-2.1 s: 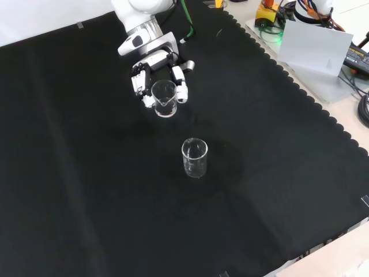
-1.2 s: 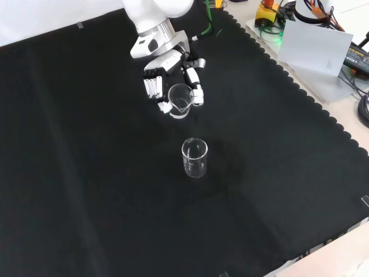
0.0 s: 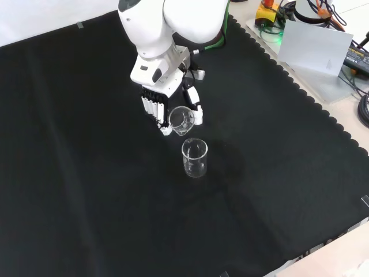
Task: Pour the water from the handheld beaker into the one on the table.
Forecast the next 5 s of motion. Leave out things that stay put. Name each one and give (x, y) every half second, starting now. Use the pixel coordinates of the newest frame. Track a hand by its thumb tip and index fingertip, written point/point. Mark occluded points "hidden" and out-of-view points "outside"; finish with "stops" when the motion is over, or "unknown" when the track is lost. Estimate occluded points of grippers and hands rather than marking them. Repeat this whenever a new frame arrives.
clear glass beaker: (182, 119) (182, 122) (184, 123) (187, 122) (191, 122) (193, 123) (194, 123) (194, 122) (195, 122) stops
white five-fingered robot hand: (197, 122)/(168, 133) (198, 125)/(169, 136) (200, 125)/(172, 137) (203, 123)/(175, 136) (207, 123)/(179, 137) (209, 125)/(182, 139) (210, 124)/(182, 138) (210, 124)/(182, 138) (211, 123)/(183, 137) stops

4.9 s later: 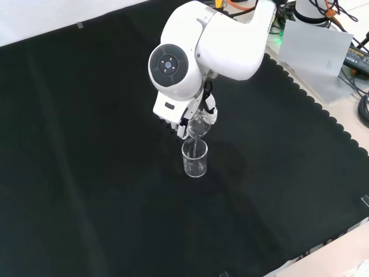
clear glass beaker: (197, 120) (197, 119) (197, 120) (198, 121) (201, 123) stops
white five-fingered robot hand: (213, 121)/(184, 137) (212, 120)/(184, 136) (212, 121)/(184, 137) (214, 122)/(186, 138) (216, 124)/(188, 141) stops

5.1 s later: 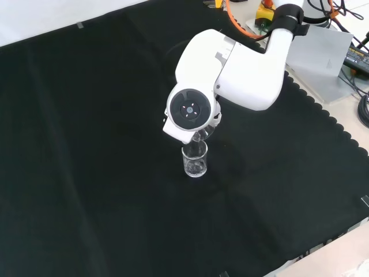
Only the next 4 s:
clear glass beaker: (201, 123) (201, 123) (200, 123) (200, 123) (200, 123) (198, 121) (194, 117) (187, 113) (183, 110)
white five-fingered robot hand: (216, 123)/(187, 141) (216, 124)/(186, 141) (215, 124)/(186, 141) (215, 124)/(186, 142) (215, 124)/(186, 142) (213, 120)/(184, 137) (209, 117)/(179, 132) (202, 114)/(172, 127) (198, 113)/(168, 124)

